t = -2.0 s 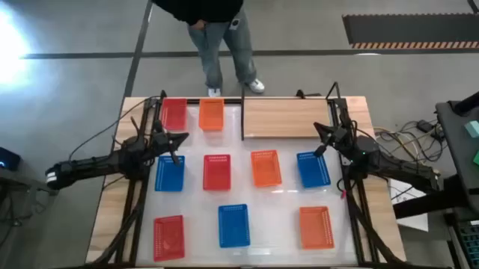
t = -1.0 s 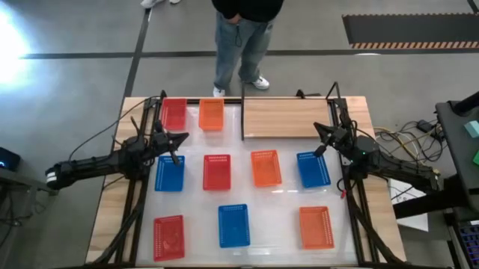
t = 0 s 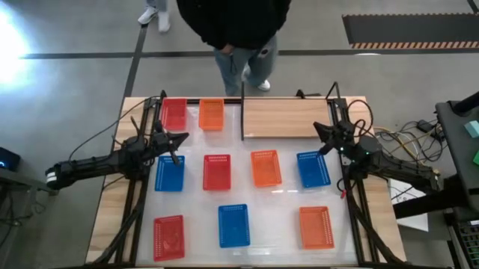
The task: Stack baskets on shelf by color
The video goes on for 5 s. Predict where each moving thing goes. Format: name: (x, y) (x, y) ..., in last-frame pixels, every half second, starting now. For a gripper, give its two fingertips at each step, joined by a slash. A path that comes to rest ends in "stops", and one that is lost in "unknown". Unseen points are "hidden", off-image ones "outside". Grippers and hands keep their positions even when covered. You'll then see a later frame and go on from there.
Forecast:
blue basket: (234, 226) (234, 226) (234, 226) (234, 226) (234, 226) (234, 226) (234, 226) (237, 223) (296, 184) (316, 167) (314, 169)
robot's right gripper: (311, 124)/(311, 124) (312, 126)/(312, 126) (294, 140)/(294, 140) (275, 159)/(275, 159) (249, 186)/(250, 180) (239, 204)/(239, 196) (236, 210)/(236, 204) (241, 203)/(241, 203) (297, 161)/(297, 161) (316, 149)/(316, 149) (314, 153)/(314, 153)

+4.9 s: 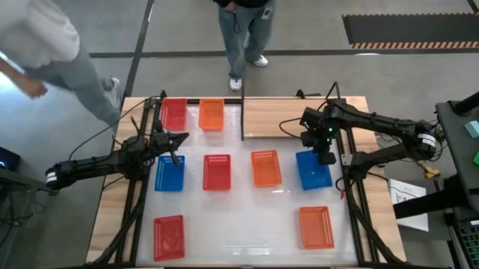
robot's right gripper: (313, 152)/(313, 152) (313, 151)/(313, 150) (317, 149)/(317, 149) (318, 149)/(318, 149) (317, 152)/(317, 148) (302, 151)/(302, 148) (271, 162)/(271, 162) (265, 173)/(265, 173) (262, 177)/(262, 170) (263, 183)/(263, 173) (267, 186)/(267, 181)

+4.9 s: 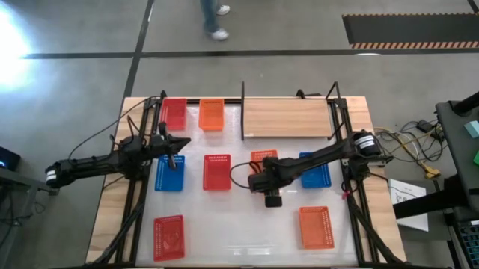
orange basket: (266, 168) (268, 170) (290, 199) (317, 222) (317, 223) (317, 226) stops
robot's left gripper: (191, 140)/(191, 140) (192, 140)/(192, 140) (191, 139)/(191, 139) (191, 139)/(191, 139) (191, 139)/(191, 139) (192, 140)/(192, 140) (192, 140)/(192, 140) (194, 143)/(194, 143) (200, 153)/(200, 153) (206, 170)/(206, 170) (189, 188)/(189, 190)
robot's right gripper: (267, 187)/(266, 180) (269, 186)/(269, 186) (292, 218)/(292, 218) (318, 244)/(318, 244) (318, 246)/(318, 246) (320, 246)/(320, 246) (319, 249)/(319, 246) (319, 254)/(319, 247) (293, 235)/(293, 235) (275, 200)/(275, 200) (281, 185)/(281, 185)

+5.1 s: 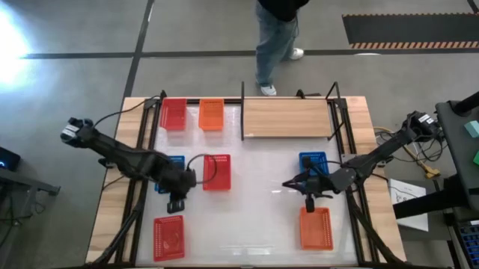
red basket: (169, 238) (169, 238) (169, 238) (174, 238) (189, 224) (207, 187) (214, 170) stops
robot's left gripper: (187, 195)/(187, 199) (166, 214)/(166, 222) (165, 215)/(166, 222) (170, 222)/(170, 222) (187, 207)/(187, 208) (209, 161)/(209, 161) (217, 150)/(217, 150) (218, 148)/(218, 148) (217, 149)/(217, 149) stops

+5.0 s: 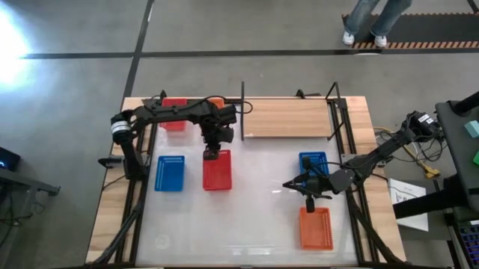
red basket: (174, 114) (174, 114) (174, 114) (174, 114) (174, 114) (174, 114) (174, 114) (174, 114) (168, 117) (170, 129) (196, 159)
robot's left gripper: (218, 152)/(218, 153) (219, 150)/(219, 154) (215, 142)/(215, 144) (203, 142)/(203, 142) (189, 139)/(189, 140) (182, 128)/(183, 134) (180, 123)/(182, 128) (182, 122)/(183, 126) (176, 125)/(177, 125) (181, 135)/(181, 135) (210, 176)/(210, 176)

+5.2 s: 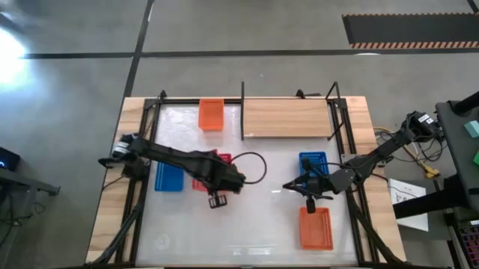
red basket: (206, 171) (216, 164) stops
blue basket: (170, 173) (170, 173) (170, 173) (170, 173) (170, 173) (170, 173) (170, 173) (170, 176) (170, 179) (179, 190) (213, 223)
robot's left gripper: (217, 182)/(217, 182) (225, 179)/(225, 179) (227, 176)/(227, 176) (226, 176)/(226, 177) (226, 175)/(227, 180) (227, 176)/(227, 176) (198, 190)/(198, 192) (176, 193)/(176, 200) (170, 186)/(170, 192) (175, 208)/(175, 208) (217, 237)/(217, 237)

